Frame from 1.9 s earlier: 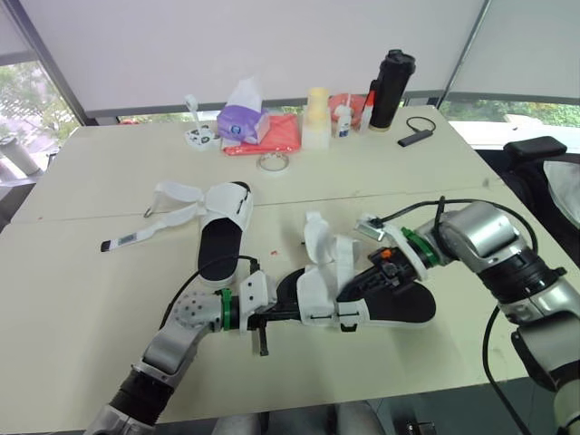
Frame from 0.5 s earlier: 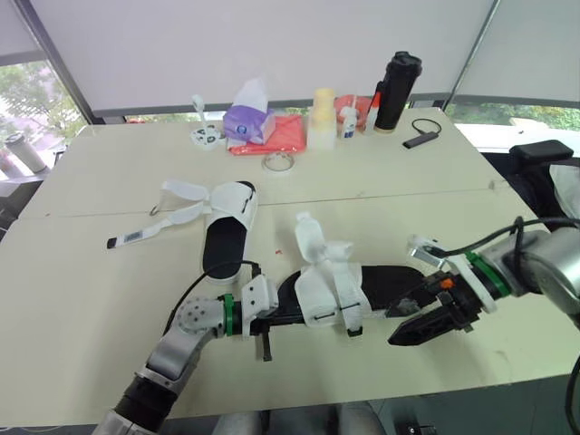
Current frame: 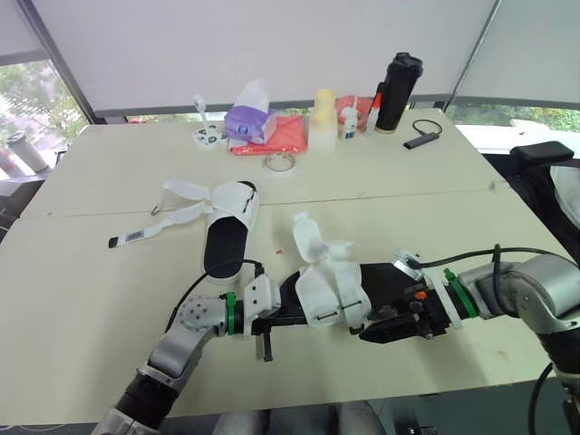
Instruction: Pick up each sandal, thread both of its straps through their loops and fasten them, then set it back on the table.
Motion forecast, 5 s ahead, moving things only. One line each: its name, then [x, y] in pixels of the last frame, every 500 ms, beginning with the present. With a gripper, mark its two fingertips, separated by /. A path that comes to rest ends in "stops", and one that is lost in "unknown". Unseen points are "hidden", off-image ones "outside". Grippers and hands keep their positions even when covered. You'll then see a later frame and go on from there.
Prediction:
right gripper: [359, 336]/[366, 317] [341, 343]/[352, 325] [356, 359]/[361, 351] [364, 357]/[366, 353] [367, 344]/[368, 340] [343, 286]/[344, 283] [328, 247]/[333, 237] [330, 234]/[333, 233] [327, 243]/[331, 243] [325, 240]/[328, 240] [323, 238]/[327, 238]

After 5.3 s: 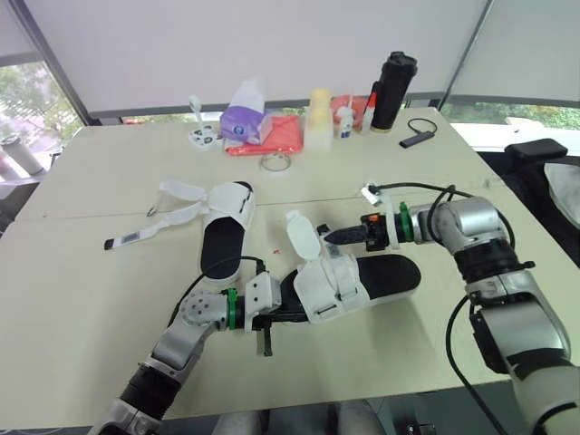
left gripper: [319, 312]/[318, 317] [319, 312]/[318, 317] [318, 311]/[317, 316] [317, 310]/[316, 316] [312, 304]/[312, 309] [310, 301]/[310, 306] [310, 301]/[310, 307] [311, 303]/[311, 308] [311, 304]/[311, 309] [307, 295]/[307, 300] [306, 293]/[306, 298]
right gripper: [323, 238]/[326, 238] [331, 256]/[333, 255] [327, 242]/[330, 241] [323, 228]/[327, 227] [302, 232]/[306, 233] [287, 227]/[293, 229] [282, 221]/[290, 223] [282, 223]/[288, 224] [294, 248]/[297, 247] [307, 293]/[310, 297] [309, 295]/[324, 316]

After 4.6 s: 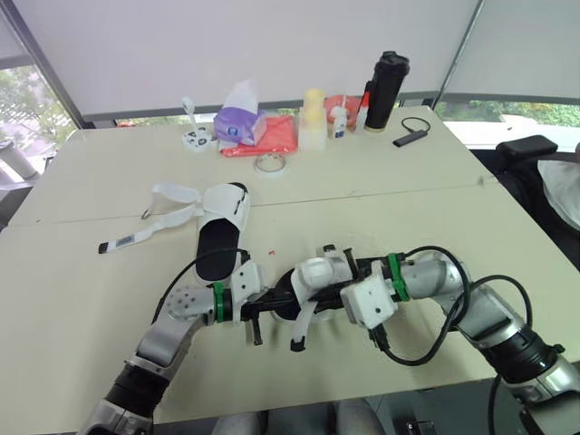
right gripper: [307, 299]/[311, 304] [310, 295]/[327, 319] [347, 329]/[349, 313] [372, 356]/[363, 310] [348, 354]/[347, 319] [323, 352]/[332, 327] [304, 345]/[318, 331] [306, 321]/[315, 312] [307, 298]/[313, 293] [309, 285]/[311, 283] [310, 289]/[313, 286]

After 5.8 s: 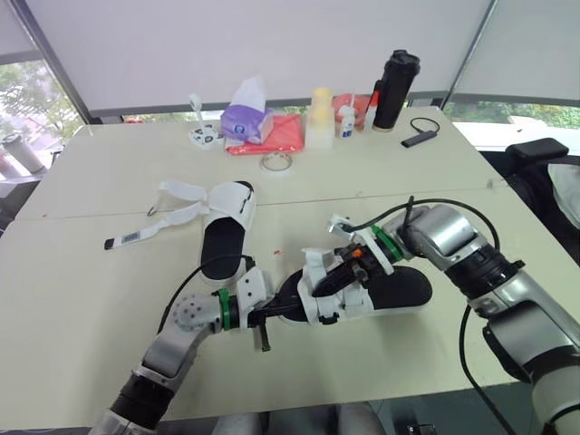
right gripper: [312, 295]/[314, 292] [315, 316]/[320, 292] [318, 338]/[326, 292] [344, 338]/[344, 297] [350, 339]/[350, 304] [329, 342]/[338, 314] [316, 341]/[330, 321] [316, 336]/[327, 322] [315, 331]/[324, 324] [321, 332]/[328, 322] [317, 337]/[329, 322]

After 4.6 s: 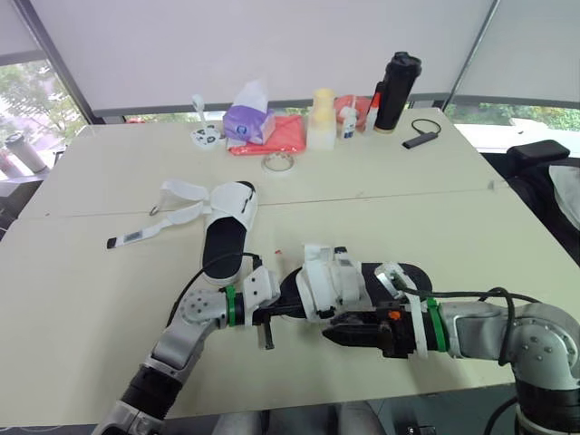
white sandal with black insole: [352, 288] [352, 288] [352, 288] [353, 289] [358, 294] [362, 303] [364, 307] [364, 309] [363, 308] [358, 297] [354, 289]
right gripper: [322, 333]/[329, 322] [317, 335]/[328, 322] [313, 329]/[325, 318] [313, 322]/[321, 315] [316, 321]/[321, 319] [319, 339]/[324, 336] [332, 372]/[336, 368] [348, 399]/[352, 395] [351, 378]/[356, 372] [354, 352]/[363, 341] [354, 332]/[365, 317]

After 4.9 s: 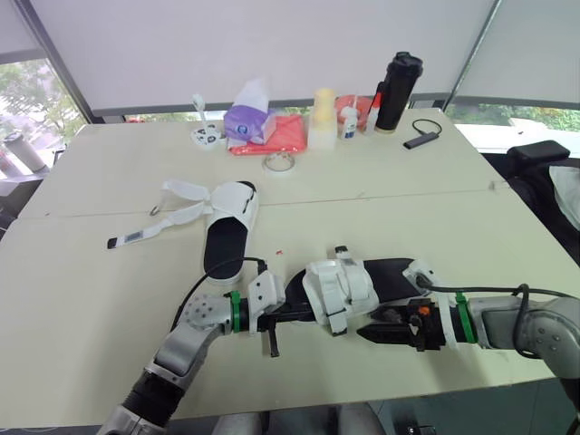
white sandal with black insole: [353, 289] [354, 288] [355, 287] [361, 294] [367, 302] stops
right gripper: [356, 332]/[369, 315] [343, 335]/[352, 324] [330, 337]/[334, 333] [334, 344]/[337, 339] [343, 351]/[344, 346] [330, 313]/[336, 306] [313, 265]/[324, 255] [344, 285]/[354, 256] [357, 302]/[368, 274] [342, 314]/[358, 316] [326, 325]/[349, 358]

